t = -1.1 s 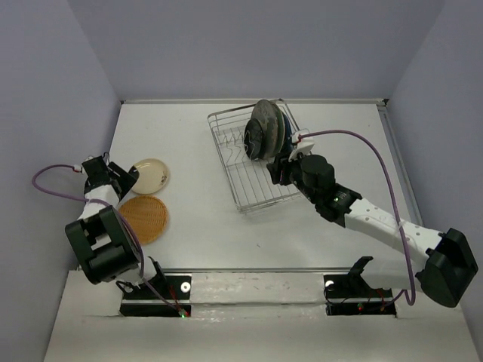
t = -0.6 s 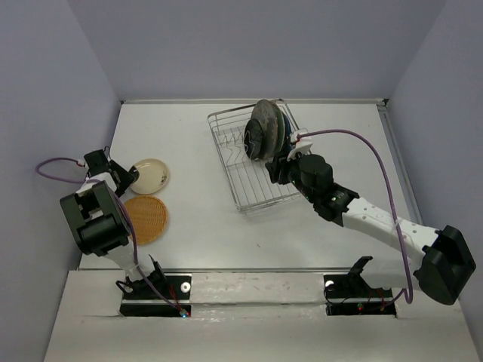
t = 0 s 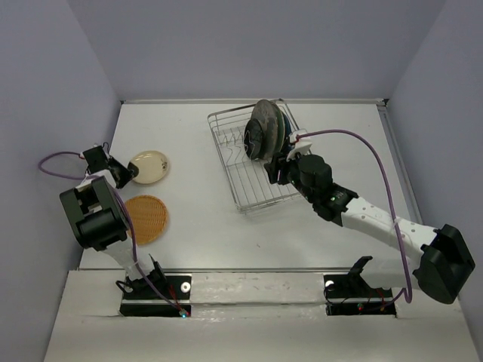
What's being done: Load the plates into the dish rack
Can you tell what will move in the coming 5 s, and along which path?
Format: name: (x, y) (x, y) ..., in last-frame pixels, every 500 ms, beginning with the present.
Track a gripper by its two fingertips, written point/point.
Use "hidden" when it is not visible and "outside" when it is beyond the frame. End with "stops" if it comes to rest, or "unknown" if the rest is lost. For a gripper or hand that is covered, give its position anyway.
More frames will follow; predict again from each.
small cream plate: (149, 167) (168, 142) (210, 167) (222, 159) (239, 129) hidden hidden hidden (246, 138) stops
robot's left gripper: (131, 175)/(131, 175) (148, 149)/(148, 149) (188, 167)/(188, 167) (186, 176)/(197, 175) (168, 173)/(190, 173) (173, 174)/(194, 176) (176, 175)/(197, 177) (175, 175)/(196, 177) (175, 175)/(196, 176) (163, 176)/(186, 174) (130, 176)/(156, 166)
robot's right gripper: (265, 163)/(278, 159) (249, 177)/(268, 166) (230, 163)/(247, 152) (229, 170)/(229, 169) (255, 119)/(255, 119) (260, 126)/(260, 126) (263, 120)/(263, 120) (259, 123)/(260, 123) (252, 132)/(259, 131) (227, 148)/(240, 144) (173, 209)/(178, 206)

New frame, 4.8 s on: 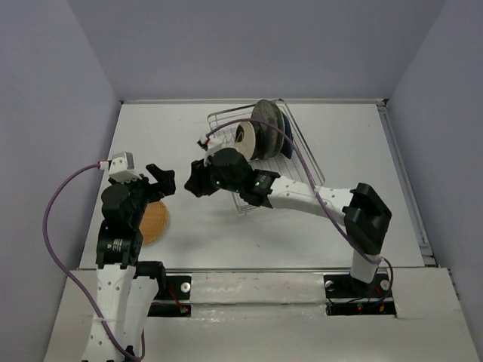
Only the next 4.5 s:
orange woven plate: (143, 219) (143, 219) (143, 219) (153, 213) (186, 177) (239, 120) (238, 129) (234, 135) (232, 141) (232, 141)
robot's left gripper: (146, 177)/(171, 170) (127, 178)/(153, 167) (129, 178)/(155, 167) (131, 177)/(157, 168) (127, 178)/(153, 168) (129, 179)/(155, 169) (131, 179)/(157, 169) (132, 179)/(157, 169) (143, 176)/(168, 170) (180, 173)/(201, 181)
robot's right gripper: (187, 182)/(195, 178) (167, 221)/(178, 217) (160, 223)/(166, 222) (161, 219)/(161, 219) (192, 178)/(193, 178) (257, 124)/(257, 124) (253, 132)/(253, 132) (233, 137)/(244, 135) (255, 134)/(282, 131) (321, 166)/(343, 166)

